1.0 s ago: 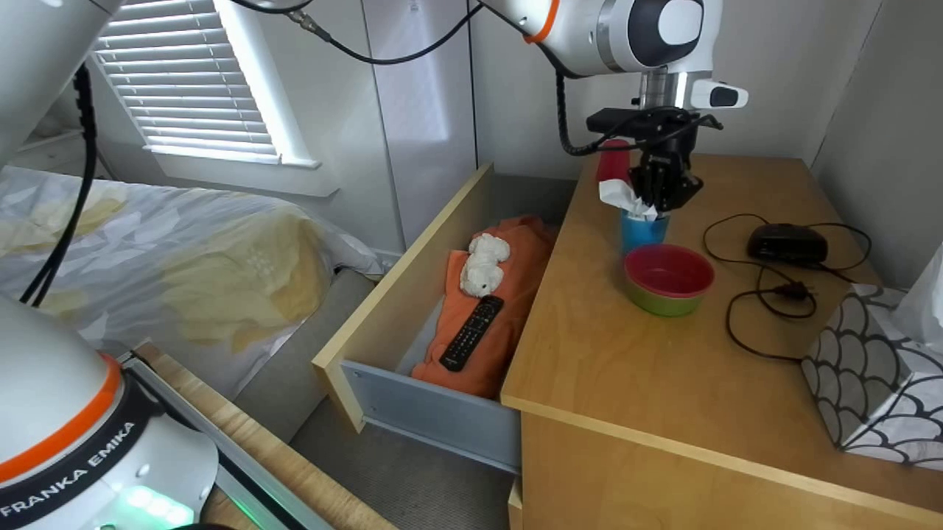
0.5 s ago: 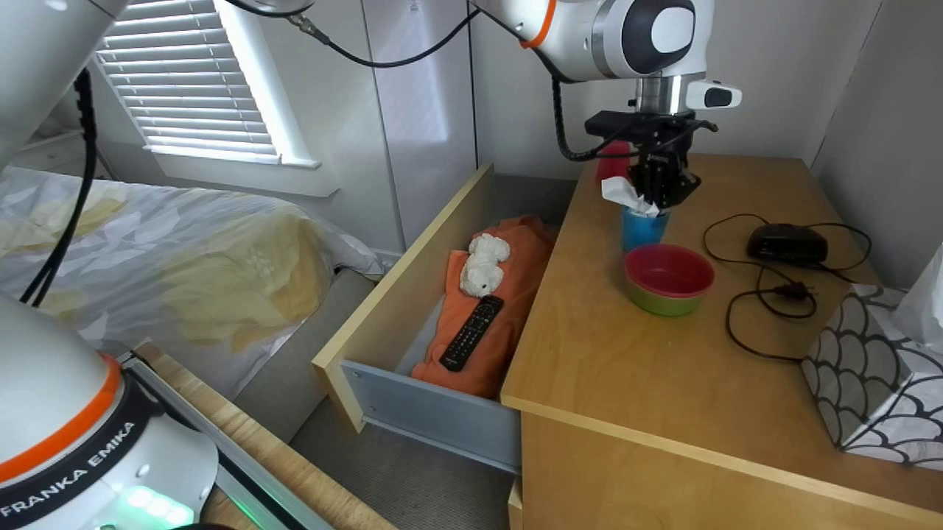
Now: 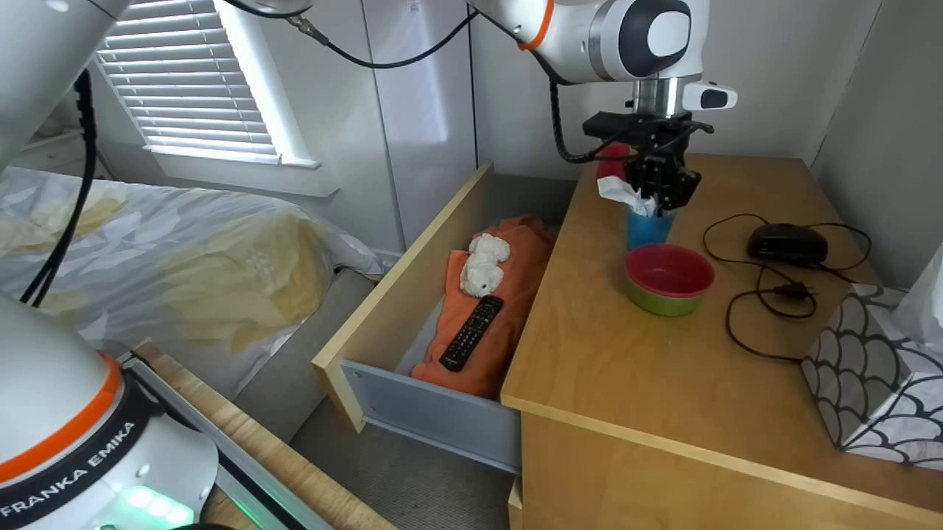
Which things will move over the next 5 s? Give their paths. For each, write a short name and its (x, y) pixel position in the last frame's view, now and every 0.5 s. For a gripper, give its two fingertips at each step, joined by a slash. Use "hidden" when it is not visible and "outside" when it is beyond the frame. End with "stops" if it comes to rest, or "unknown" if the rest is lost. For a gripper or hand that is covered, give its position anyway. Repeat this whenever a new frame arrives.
blue plastic cup: (648, 227) (648, 216) (647, 206) (643, 197) (637, 197) (634, 217) stops
crumpled white tissue: (629, 197) (628, 185) (626, 174) (623, 164) (617, 163) (619, 191) (626, 188) (626, 188) (627, 191) (630, 200) (629, 199)
gripper: (663, 229)/(648, 224) (663, 215)/(646, 209) (664, 200)/(647, 194) (659, 192)/(641, 185) (651, 194)/(635, 187) (643, 192)/(631, 186) (639, 188)/(628, 182) (636, 191)/(636, 191) (638, 204)/(638, 203) (636, 224)/(635, 224) (637, 227)/(636, 227)

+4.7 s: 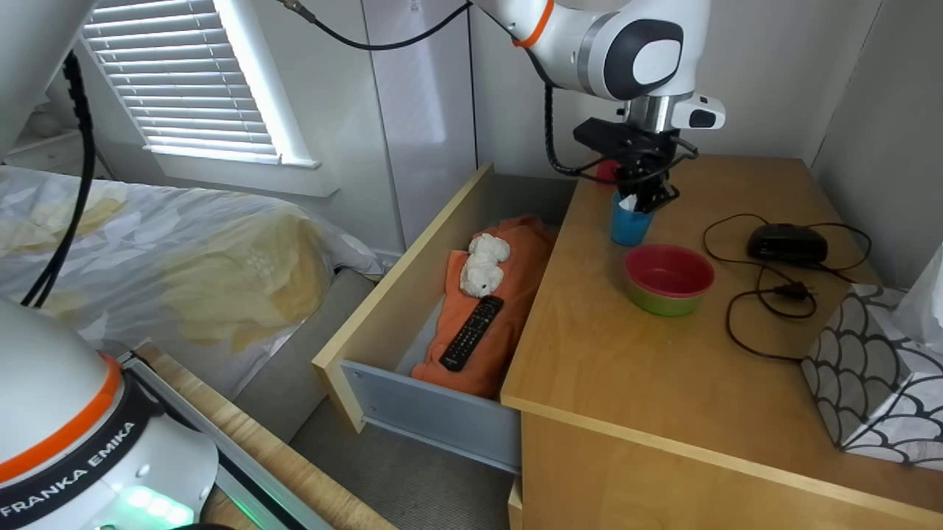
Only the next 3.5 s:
gripper: (637, 228)/(636, 228) (636, 222)/(635, 222) (634, 202)/(634, 202) (638, 182)/(638, 182) (636, 171)/(636, 171) (640, 163)/(621, 154) (655, 123)/(613, 111) (650, 127)/(604, 119)

